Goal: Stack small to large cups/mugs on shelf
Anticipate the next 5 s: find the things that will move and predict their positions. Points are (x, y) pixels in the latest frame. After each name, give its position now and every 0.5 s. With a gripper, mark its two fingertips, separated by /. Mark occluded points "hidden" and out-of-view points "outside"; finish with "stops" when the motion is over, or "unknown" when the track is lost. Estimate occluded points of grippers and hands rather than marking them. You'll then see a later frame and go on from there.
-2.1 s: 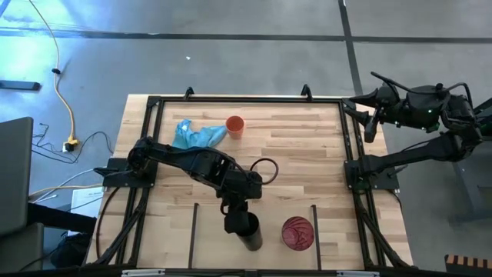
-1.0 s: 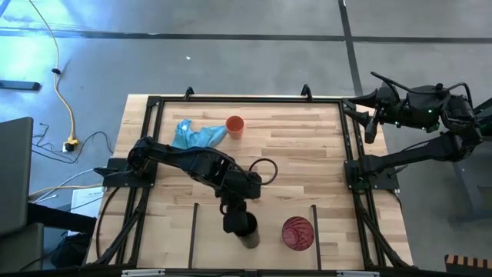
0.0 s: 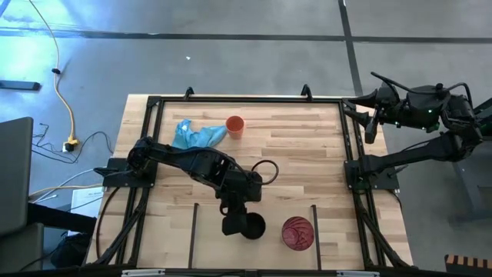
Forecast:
black cup: (253, 225) (251, 227) (249, 229) (259, 232) (261, 233) (261, 233) (261, 233) (261, 233) stops
robot's left gripper: (245, 215)/(245, 222) (243, 222)/(243, 229) (237, 217)/(237, 224) (236, 211)/(235, 219) (245, 209)/(244, 216) (258, 211)/(257, 218) (261, 218)/(260, 225) (259, 221)/(258, 228) (256, 221)/(255, 228) stops

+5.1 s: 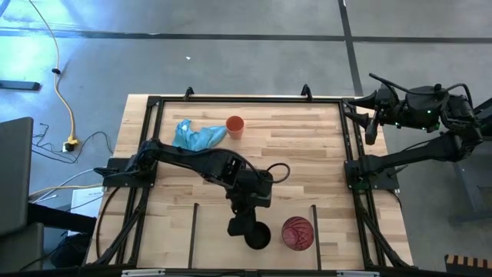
robot's left gripper: (255, 223)/(254, 229) (254, 220)/(253, 226) (249, 180)/(249, 188) (240, 134)/(241, 140) (233, 117)/(235, 122) (229, 104)/(231, 108) (228, 112)/(230, 115) (224, 113)/(227, 116) (230, 112)/(233, 115) (234, 119)/(236, 122) (234, 123)/(236, 128)
robot's right gripper: (342, 113)/(346, 103) (342, 113)/(346, 103) (342, 114)/(346, 104) (342, 116)/(345, 106) (343, 118)/(347, 109) (342, 117)/(346, 108) (335, 118)/(339, 109) (333, 119)/(338, 110) (333, 118)/(337, 109) (332, 117)/(336, 108) (330, 120)/(333, 111)

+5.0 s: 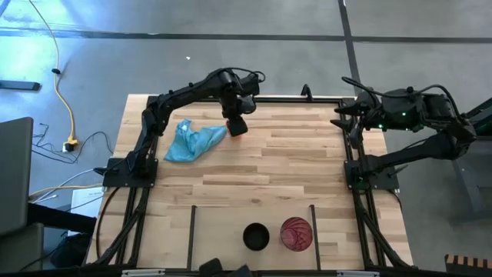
robot's left gripper: (234, 123)/(236, 128) (229, 117)/(231, 123) (211, 94)/(214, 98) (209, 107)/(212, 110) (220, 115)/(224, 117) (225, 122)/(230, 122) (234, 107)/(238, 108) (243, 134)/(245, 138) (235, 157)/(235, 162) (229, 159)/(229, 164) (232, 157)/(231, 162)
robot's right gripper: (330, 120)/(333, 111) (330, 123)/(334, 114) (326, 123)/(329, 114) (313, 124)/(317, 114) (307, 127)/(311, 118) (307, 130)/(310, 119) (309, 133)/(312, 123) stops

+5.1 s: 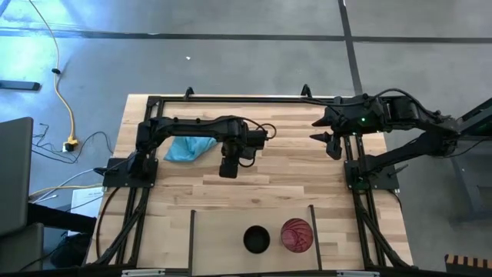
robot's left gripper: (232, 157)/(231, 163) (231, 158)/(230, 164) (227, 160)/(226, 167) (209, 130)/(210, 137) (188, 101)/(192, 106) (189, 106)/(192, 111) (185, 123)/(187, 128) (185, 123)/(187, 128) (185, 124)/(187, 129) (179, 123)/(181, 128) (179, 124)/(180, 129)
robot's right gripper: (310, 136)/(312, 126) (308, 134)/(310, 124) (283, 133)/(286, 124) (262, 117)/(268, 112) (255, 112)/(260, 108) (243, 122)/(248, 120) (239, 125)/(244, 120) (235, 138)/(240, 131) (234, 138)/(236, 129) stops

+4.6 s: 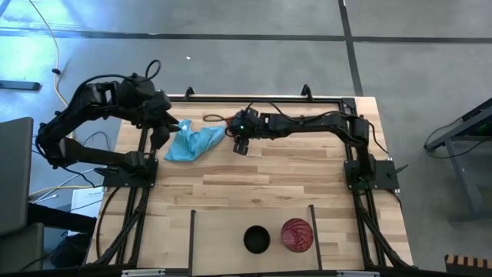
small orange cup: (235, 127) hidden hidden hidden (235, 132) (236, 133) (237, 138) (239, 144) (240, 151) (242, 155) (244, 158)
robot's right gripper: (233, 136)/(236, 128) (231, 141)/(233, 133) (233, 141)/(234, 135) (236, 144)/(237, 138) (235, 138)/(237, 132) (236, 136)/(236, 134) (238, 140)/(238, 140) (240, 147)/(240, 147) (239, 154)/(239, 154) (242, 164)/(242, 164) (241, 167)/(242, 166)

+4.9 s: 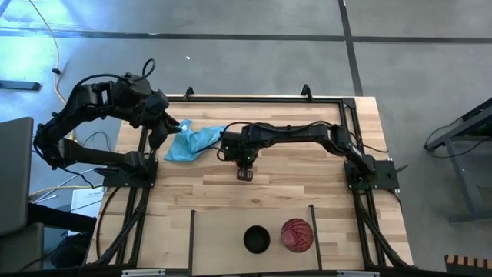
small orange cup: (244, 158) hidden (243, 158) (243, 158) (243, 158) (243, 158) (243, 158) (244, 158) (259, 168) (261, 162) (261, 160)
robot's left gripper: (180, 125)/(181, 130) (178, 124)/(179, 129) (175, 124)/(176, 129) (193, 135)/(196, 139) (216, 138)/(219, 142) (229, 145)/(232, 148) (232, 147)/(236, 150) (236, 150)/(239, 153) (238, 152)/(242, 155) (241, 151)/(245, 155) (252, 142)/(256, 146)
robot's right gripper: (242, 166)/(242, 166) (242, 169)/(242, 164) (238, 164)/(239, 157) (251, 158)/(250, 149) (279, 155)/(276, 144) (307, 161)/(303, 150) (333, 165)/(326, 153) (340, 161)/(333, 149) stops

